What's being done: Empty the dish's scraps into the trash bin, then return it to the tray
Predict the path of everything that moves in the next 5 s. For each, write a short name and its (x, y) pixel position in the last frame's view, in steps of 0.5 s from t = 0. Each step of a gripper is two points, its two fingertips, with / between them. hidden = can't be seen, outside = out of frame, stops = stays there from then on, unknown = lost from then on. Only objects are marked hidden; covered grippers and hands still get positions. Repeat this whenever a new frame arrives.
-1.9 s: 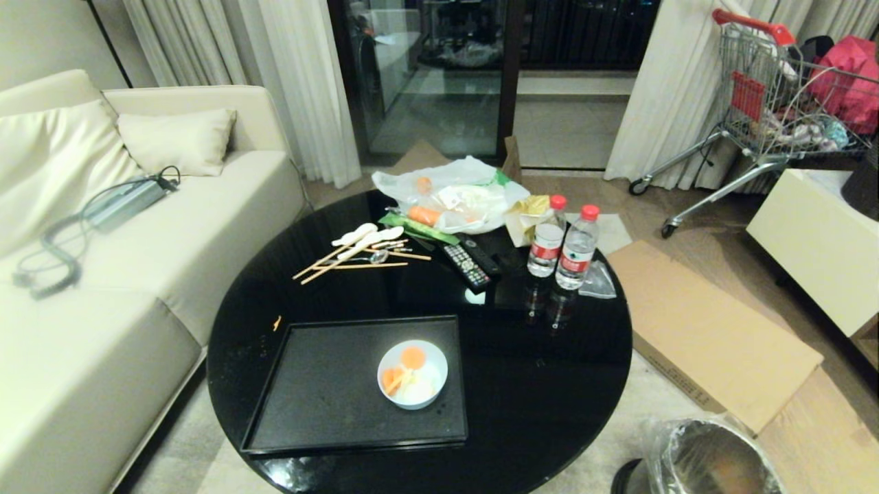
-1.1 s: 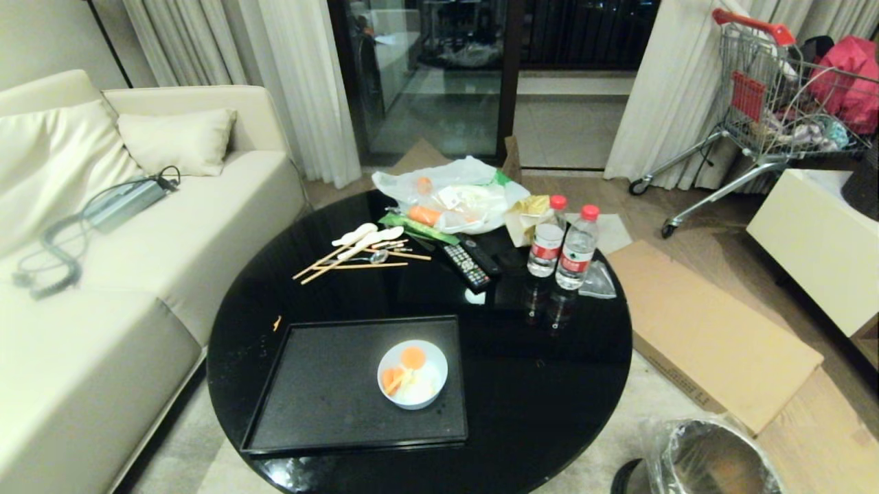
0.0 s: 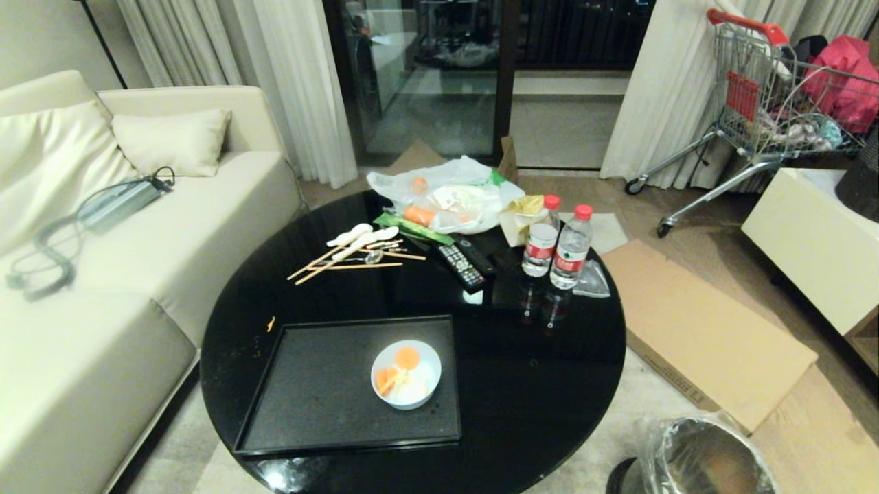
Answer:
light blue bowl with food scraps: (405, 375) (428, 375) (485, 375) (492, 375) (499, 375) stops
robot's right gripper: outside outside outside outside outside (875, 437)/(877, 436) (723, 353)/(725, 353) (624, 337)/(625, 337) (574, 349)/(576, 350) (530, 356)/(570, 361) (517, 360)/(568, 369)

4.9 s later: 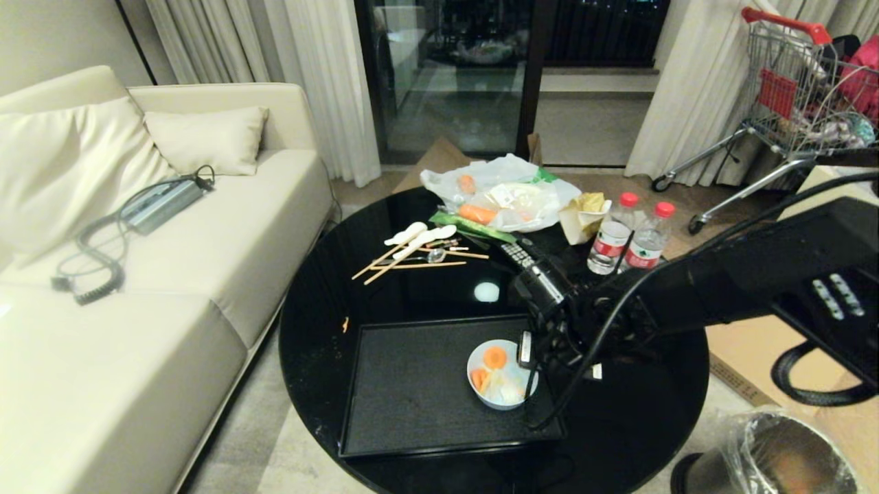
light blue bowl with food scraps: (501, 375) (501, 375) (501, 375) (503, 369) (505, 369) (511, 360) (547, 356) (607, 359) (668, 373) (729, 427) (770, 470)
robot's right gripper: (519, 360)/(570, 369) (512, 365)/(567, 374) (513, 364)/(565, 373) (534, 370)/(542, 372) (538, 374)/(539, 374) (541, 363)/(543, 363) (568, 341)/(570, 342) (636, 338)/(638, 339) (710, 385)/(713, 386) (786, 457)/(789, 458) outside

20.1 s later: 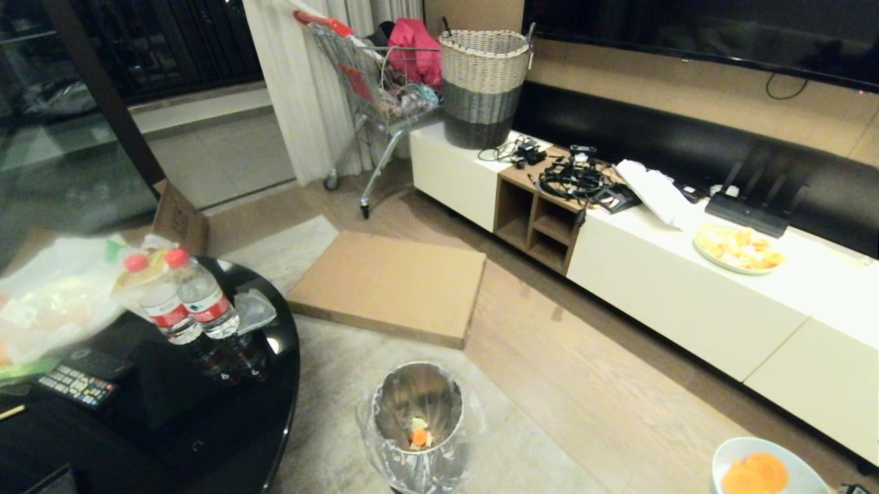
light blue bowl with food scraps: (773, 490) (771, 487) (769, 486) (760, 471) (751, 456) (718, 427) (657, 385) (589, 349) (542, 327) (500, 319) (467, 308)
robot's right gripper: outside outside outside outside outside (772, 442)/(775, 444) (695, 395)/(698, 396) (626, 352)/(628, 352) (582, 330)/(584, 331) (536, 315)/(538, 315) (502, 298)/(504, 298)

